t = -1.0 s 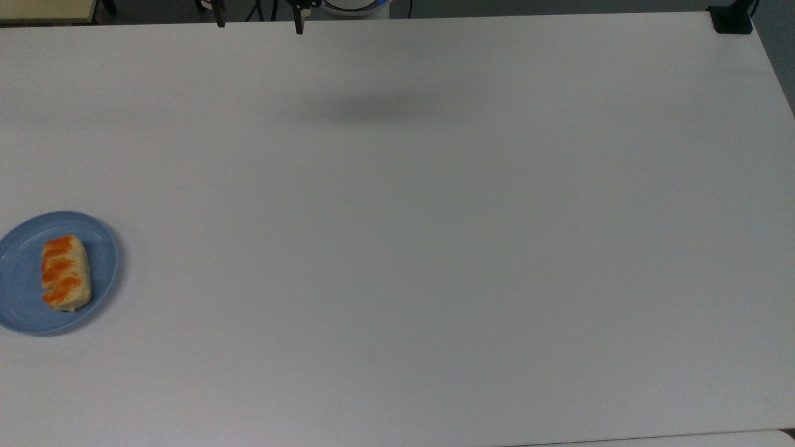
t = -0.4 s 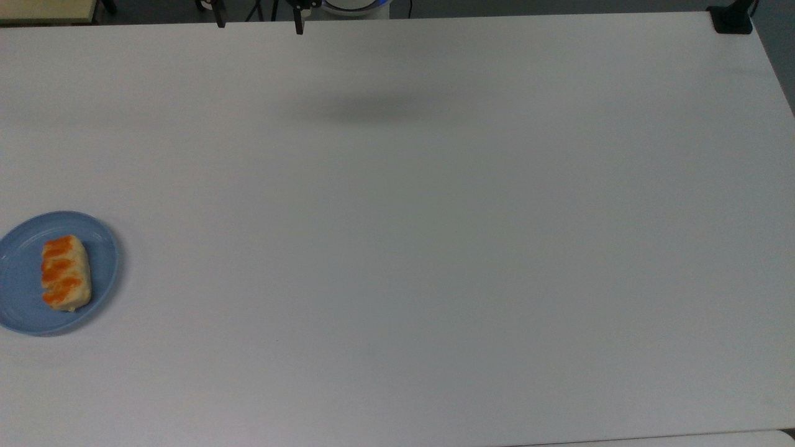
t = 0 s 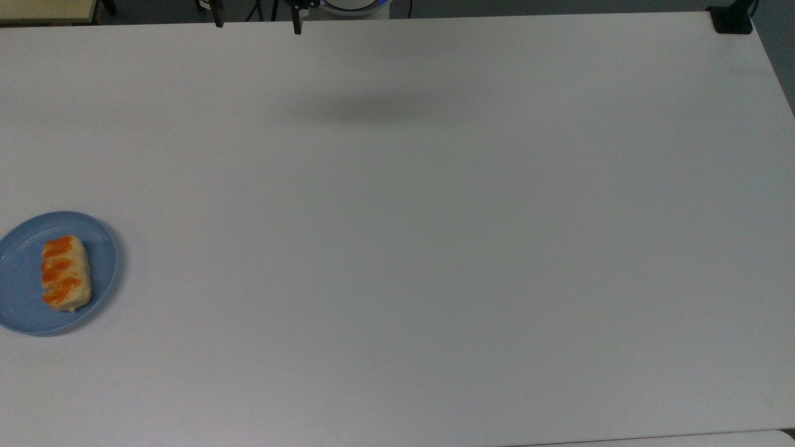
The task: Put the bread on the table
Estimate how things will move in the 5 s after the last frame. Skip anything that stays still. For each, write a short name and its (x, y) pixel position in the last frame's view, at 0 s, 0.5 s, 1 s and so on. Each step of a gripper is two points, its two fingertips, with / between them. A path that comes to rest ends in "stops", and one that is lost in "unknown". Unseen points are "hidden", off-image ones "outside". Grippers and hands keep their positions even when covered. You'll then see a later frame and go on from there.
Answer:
toasted bread piece: (66, 273) (66, 273) (66, 273) (66, 273) (66, 273) (61, 275) (63, 273) (190, 250) (272, 249) (290, 249) (291, 245)
gripper: (224, 24)/(294, 30) (134, 44)/(205, 49) (46, 136)/(115, 143) (24, 201)/(88, 215) (28, 237)/(85, 256) (43, 259)/(76, 271) (46, 259)/(68, 266) (173, 236)/(198, 242) (266, 237)/(288, 243) (259, 231)/(308, 246) (242, 209)/(297, 228)

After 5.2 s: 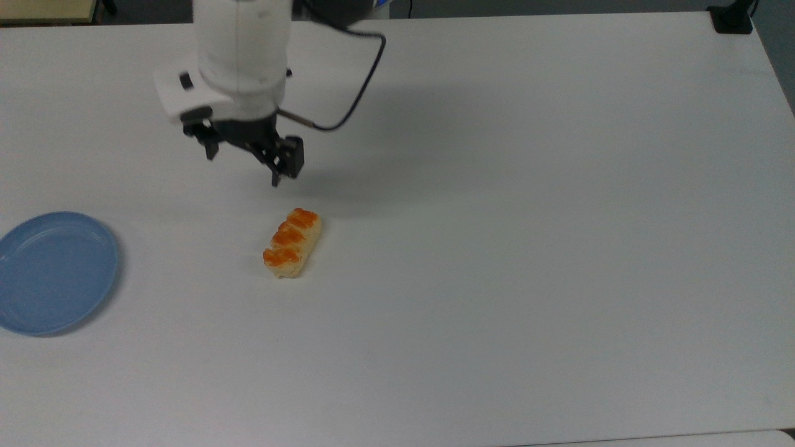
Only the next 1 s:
gripper: (216, 159)/(274, 184) outside/(253, 1) outside

